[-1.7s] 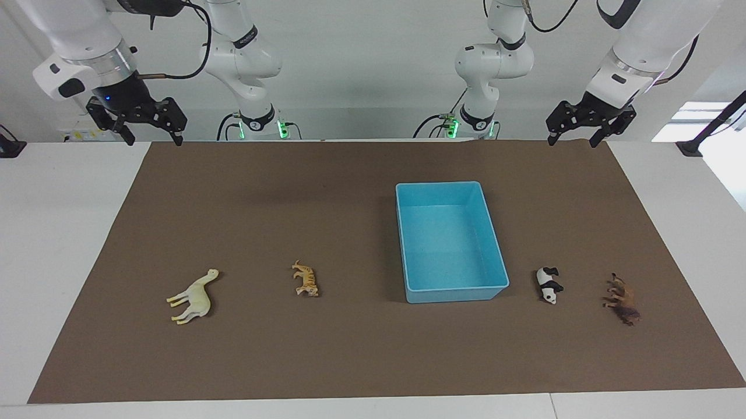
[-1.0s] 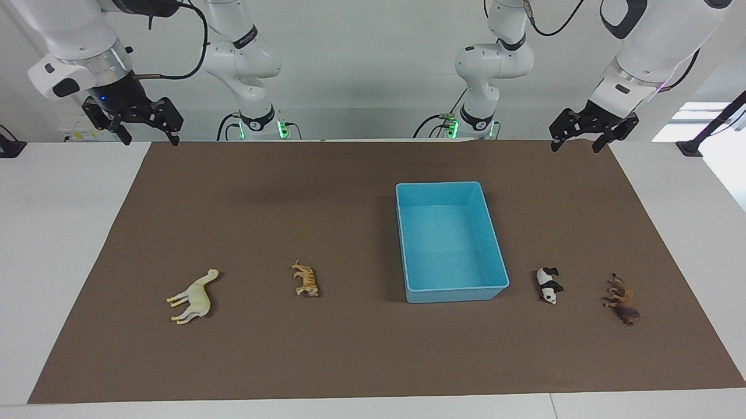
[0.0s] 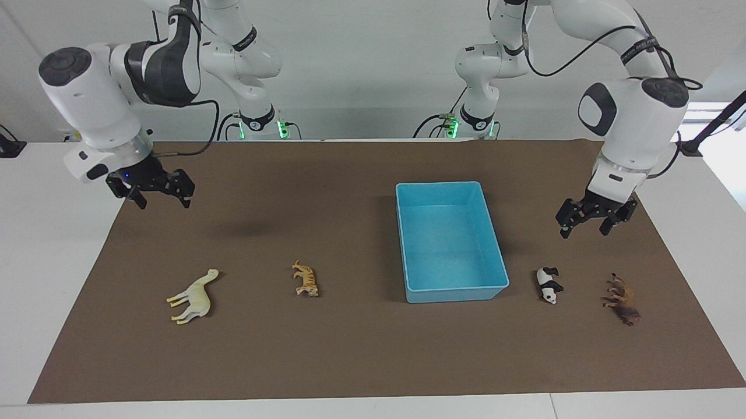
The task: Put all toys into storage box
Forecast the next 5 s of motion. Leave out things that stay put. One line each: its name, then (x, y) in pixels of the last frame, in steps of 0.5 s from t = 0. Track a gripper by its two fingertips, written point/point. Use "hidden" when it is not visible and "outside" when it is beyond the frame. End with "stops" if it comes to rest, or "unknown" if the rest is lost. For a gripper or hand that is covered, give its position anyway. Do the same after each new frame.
cream toy horse: (196, 298) (196, 298) (196, 298) (196, 298) (196, 298) (196, 298) (198, 298) (203, 271) (325, 210) (430, 208) (435, 223)
toy panda: (548, 284) (548, 284) (548, 284) (548, 284) (557, 282) (562, 277) (465, 247) (429, 256) stops
robot's left gripper: (567, 235)/(603, 231) (562, 283)/(597, 280) (543, 282)/(576, 280) (536, 280)/(567, 278) (539, 281)/(553, 281) (553, 272)/(568, 271) (452, 244)/(468, 242) (466, 244)/(501, 238) (602, 265)/(641, 264) (623, 315)/(662, 313) (625, 324)/(660, 321)
robot's right gripper: (145, 205)/(185, 204) (168, 256)/(207, 252) (169, 289)/(207, 277) (176, 303)/(214, 291) (179, 303)/(216, 291) (185, 305)/(214, 295) (193, 302)/(209, 297) (192, 276)/(209, 271) (334, 206)/(351, 203) (424, 214)/(437, 212) (415, 211)/(445, 212)

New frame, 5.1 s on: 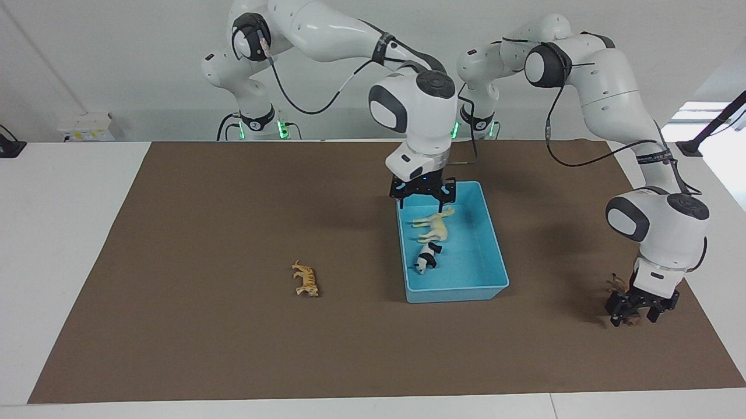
orange toy tiger: (307, 279) (307, 279) (307, 279) (307, 279) (307, 280) (307, 280) (326, 256) (428, 200) (450, 215) (465, 233) (465, 233)
brown toy lion: (625, 299) (626, 299) (629, 299) (614, 292) (545, 245) (476, 254) (448, 279) stops
robot's left gripper: (619, 324)/(653, 319) (616, 323)/(642, 319) (626, 322)/(640, 320) (613, 320)/(626, 316) (546, 274)/(559, 268) (469, 250)/(483, 243) (504, 237)/(533, 222) (541, 184)/(577, 175) (557, 173)/(592, 167) (560, 162)/(596, 157) (561, 162)/(598, 158)
robot's right gripper: (404, 208)/(439, 211) (302, 249)/(341, 246) (288, 272)/(323, 267) (286, 278)/(319, 272) (292, 280)/(316, 276) (295, 280)/(314, 276) (311, 253)/(333, 252) (414, 195)/(434, 193) (425, 209)/(454, 209) (367, 212)/(408, 213) (209, 242)/(256, 240)

